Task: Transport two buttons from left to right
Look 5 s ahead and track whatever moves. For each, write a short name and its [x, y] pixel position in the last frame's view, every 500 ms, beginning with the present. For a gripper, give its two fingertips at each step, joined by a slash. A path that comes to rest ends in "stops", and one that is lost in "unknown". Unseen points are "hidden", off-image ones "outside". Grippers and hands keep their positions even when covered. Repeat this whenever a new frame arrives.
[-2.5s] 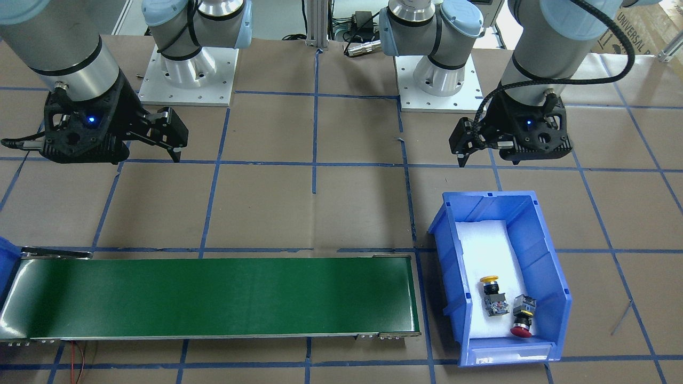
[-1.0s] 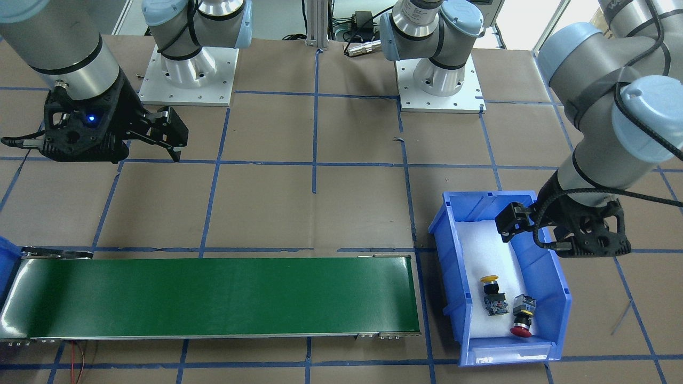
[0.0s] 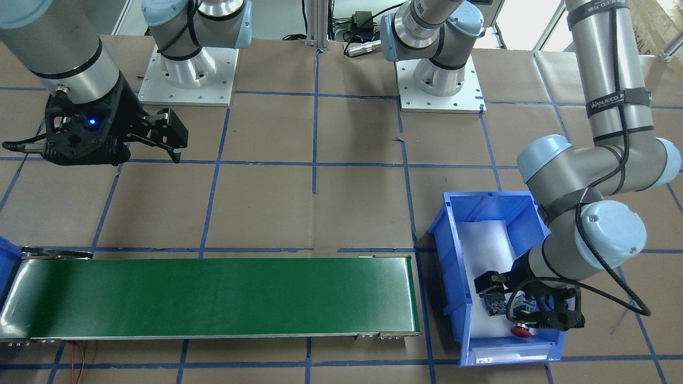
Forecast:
yellow-capped push button: [494, 295] [494, 295] [494, 295] [494, 295] [503, 293] [505, 276] [507, 257] hidden hidden hidden hidden
robot's left gripper: [523, 292]/[481, 292] [516, 292]/[476, 293] [512, 292]/[474, 293] [499, 293]/[482, 293] [509, 291]/[492, 291] [521, 254]/[502, 256] [480, 246]/[460, 251] [406, 263]/[387, 268] [372, 269]/[354, 275] [371, 273]/[349, 281] [414, 278]/[372, 291]

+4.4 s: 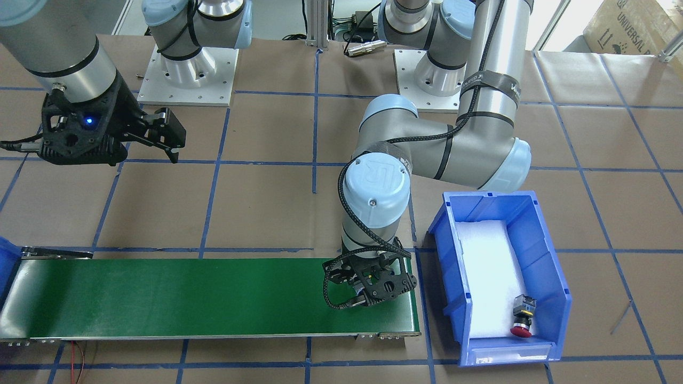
yellow-capped push button: hidden hidden [347, 281] [340, 281] [333, 281] [326, 281] [319, 281] [312, 281] [307, 281] [301, 281] [294, 282]
robot's left gripper: [370, 272]/[350, 279] [398, 275]/[357, 289] [508, 283]/[462, 288] [549, 284]/[503, 279] [543, 300]/[499, 284] [536, 311]/[496, 289] [535, 317]/[496, 295] [540, 323]/[502, 301] [538, 324]/[502, 303] [534, 324]/[501, 304] [531, 328]/[499, 309]
robot's right gripper: [173, 159]/[117, 162] [173, 159]/[117, 162] [173, 159]/[117, 162] [174, 160]/[118, 163] [174, 161]/[118, 163] [174, 161]/[118, 163] [174, 160]/[118, 163] [176, 163]/[120, 166] [185, 178]/[128, 183] [204, 204]/[149, 210] [248, 236]/[196, 247]

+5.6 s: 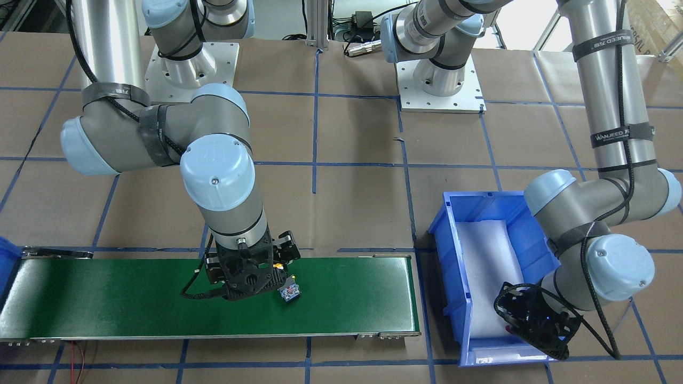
yellow-capped push button: [285, 283] [278, 286] [268, 289] [235, 293] [201, 296] hidden hidden hidden hidden hidden hidden
red-capped push button: [521, 316] [529, 307] [537, 300] hidden hidden hidden hidden [375, 293] [368, 293] [362, 292] [355, 293]
robot's left gripper: [527, 327]/[502, 312] [525, 325]/[510, 317] [543, 307]/[526, 300] [499, 285]/[481, 282] [425, 277]/[409, 277] [385, 281]/[370, 282] [383, 292]/[361, 293] [436, 291]/[388, 295] [477, 248]/[427, 249] [484, 206]/[433, 207] [500, 171]/[447, 173]
robot's right gripper: [284, 269]/[238, 283] [288, 282]/[244, 296] [289, 288]/[246, 302] [277, 294]/[256, 301] [243, 308]/[223, 314] [120, 315]/[96, 321] outside outside outside outside outside

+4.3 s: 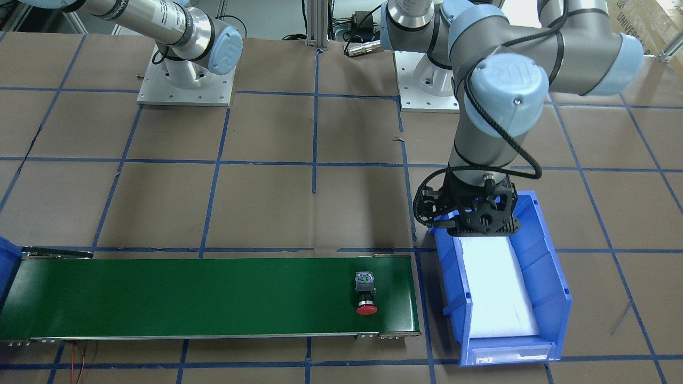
red-capped push button: [365, 292] [358, 293] [352, 293] [345, 293] [339, 293] [333, 293] [325, 293] [317, 293] [310, 293] [304, 294] [298, 294]
robot's left gripper: [481, 221]/[431, 222] [488, 195]/[437, 196] [503, 154]/[449, 155] [489, 157]/[437, 156] [483, 169]/[433, 168] [487, 168]/[436, 167] [487, 168]/[436, 167] [486, 168]/[436, 167] [486, 168]/[435, 167] [486, 164]/[436, 163] [488, 162]/[437, 160]
robot's right gripper: outside outside outside outside outside outside outside outside outside [80, 306]/[26, 323] [203, 290]/[154, 295]

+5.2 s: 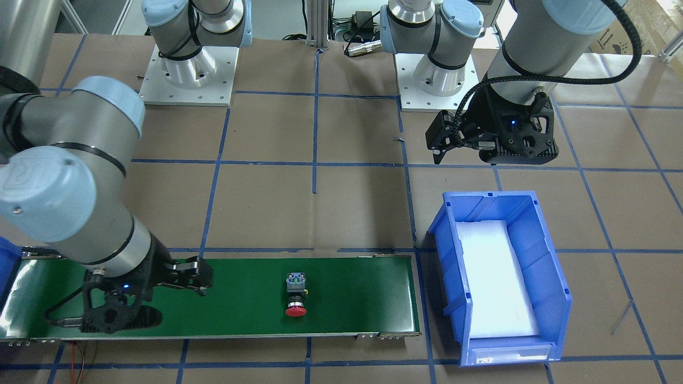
red-capped push button: [296, 294] [286, 294] [280, 294] [274, 295] [259, 297] [210, 304] [162, 312] hidden hidden hidden hidden
robot's right gripper: [233, 281]/[186, 282] [275, 264]/[232, 261] [282, 265]/[240, 262] [284, 288]/[239, 285] [283, 301]/[242, 300] [260, 305]/[244, 306] [175, 317]/[157, 319] [43, 294]/[23, 299] outside outside outside

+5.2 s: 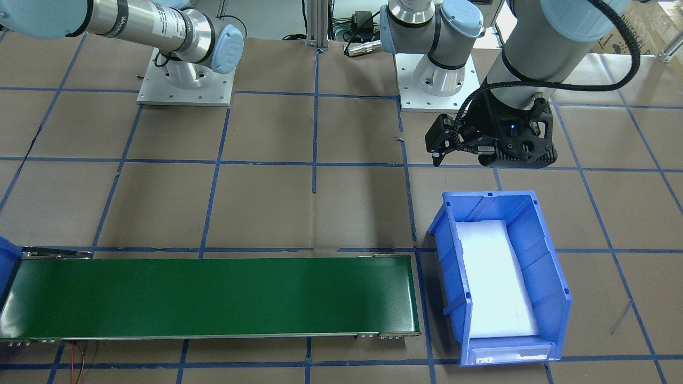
robot's right gripper: outside outside outside outside outside outside outside [130, 225]/[68, 230] [141, 185]/[82, 186] [163, 147]/[105, 148] [168, 141]/[110, 143]

